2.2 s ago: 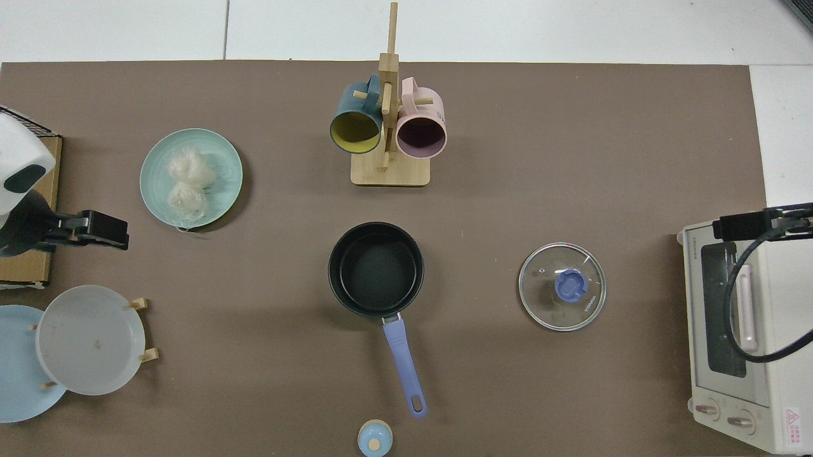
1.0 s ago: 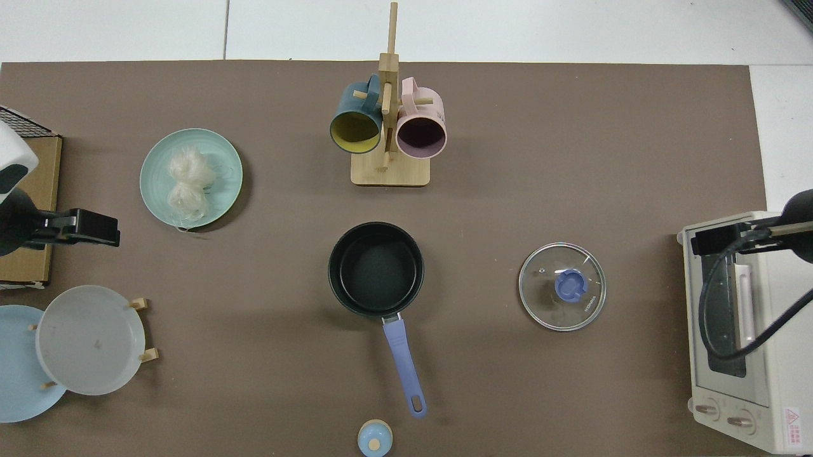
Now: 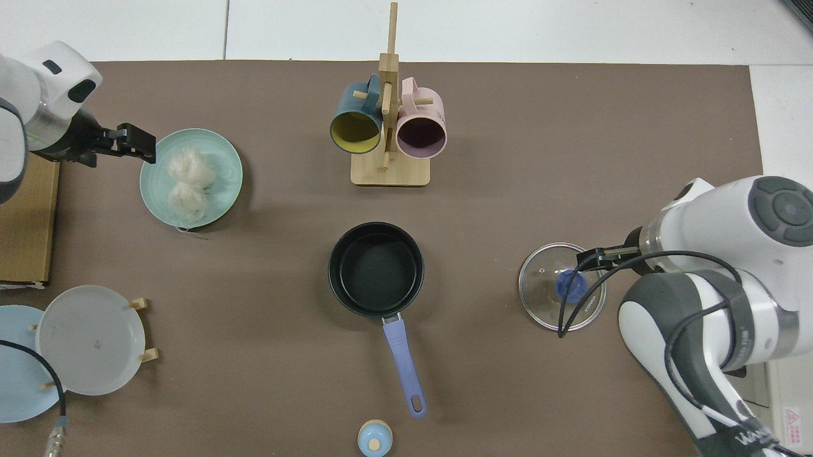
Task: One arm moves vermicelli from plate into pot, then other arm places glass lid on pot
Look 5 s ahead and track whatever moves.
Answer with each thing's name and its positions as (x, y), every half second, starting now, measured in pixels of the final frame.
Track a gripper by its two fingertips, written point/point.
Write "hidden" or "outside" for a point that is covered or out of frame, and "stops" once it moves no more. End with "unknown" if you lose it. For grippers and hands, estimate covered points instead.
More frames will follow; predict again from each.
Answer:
white vermicelli bundle: (189, 185) (189, 185) (189, 185) (189, 185) (161, 186) (129, 194) (126, 196) (304, 244) (366, 269) hidden hidden
glass lid with blue knob: (561, 287) (561, 287) (561, 287) (561, 287) (561, 287) (561, 287) (561, 287) (560, 287) (561, 282) (588, 259) (581, 255)
robot's left gripper: (150, 158)/(94, 162) (196, 180)/(148, 182) (214, 189)/(169, 190) (204, 191)/(183, 192) (182, 186)/(161, 187) (139, 205)/(114, 207) (239, 213)/(213, 216) (344, 245)/(320, 248) (386, 270)/(365, 272) (397, 273)/(366, 277) (385, 253)/(336, 261)
robot's right gripper: (641, 263)/(589, 267) (609, 269)/(562, 272) (595, 280)/(550, 284) (595, 286)/(550, 289) (594, 289)/(549, 292) (591, 290)/(546, 291) (590, 287)/(545, 287) (576, 288)/(554, 288) (581, 269)/(559, 270) (604, 254)/(580, 257) (609, 249)/(584, 253)

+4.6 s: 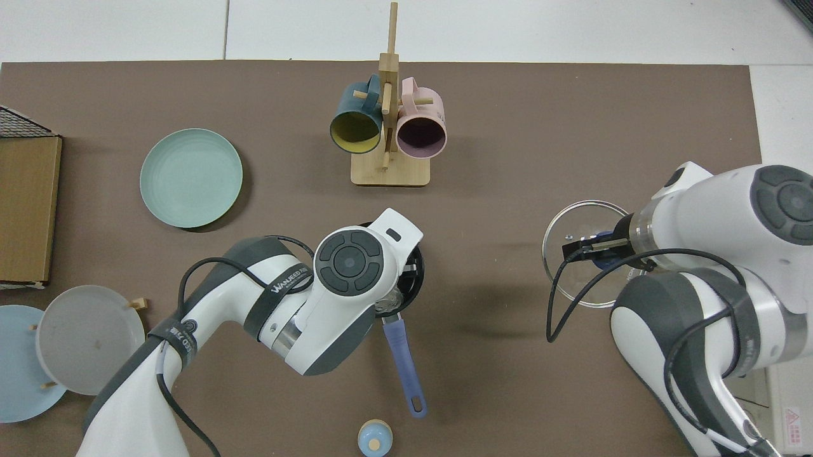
glass lid with blue knob: (594, 254) (577, 255) (515, 266) (424, 281) (383, 277) (376, 269) stops
robot's left gripper: (401, 271)/(362, 276) (364, 243)/(312, 254) (227, 212)/(165, 226) (164, 220)/(100, 222) (156, 206)/(91, 206) (149, 219)/(84, 220) (146, 230)/(81, 231) (141, 228)/(75, 228) (137, 222)/(69, 223) stops
robot's right gripper: (610, 251)/(586, 254) (603, 250)/(578, 254) (532, 264)/(506, 266) (438, 286)/(413, 285) (391, 277)/(367, 274) (394, 270)/(371, 267) stops

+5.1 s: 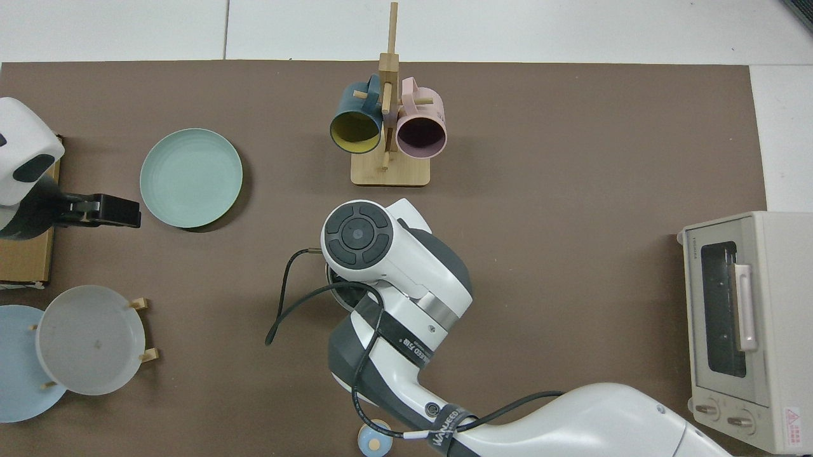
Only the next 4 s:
robot's right gripper: (388, 267)/(366, 264) (388, 268)/(366, 264) (401, 266)/(356, 260) (402, 264)/(354, 257) (405, 252)/(354, 243) (415, 249)/(357, 243) (498, 225)/(435, 219) (652, 199)/(583, 197) (768, 200)/(695, 193)

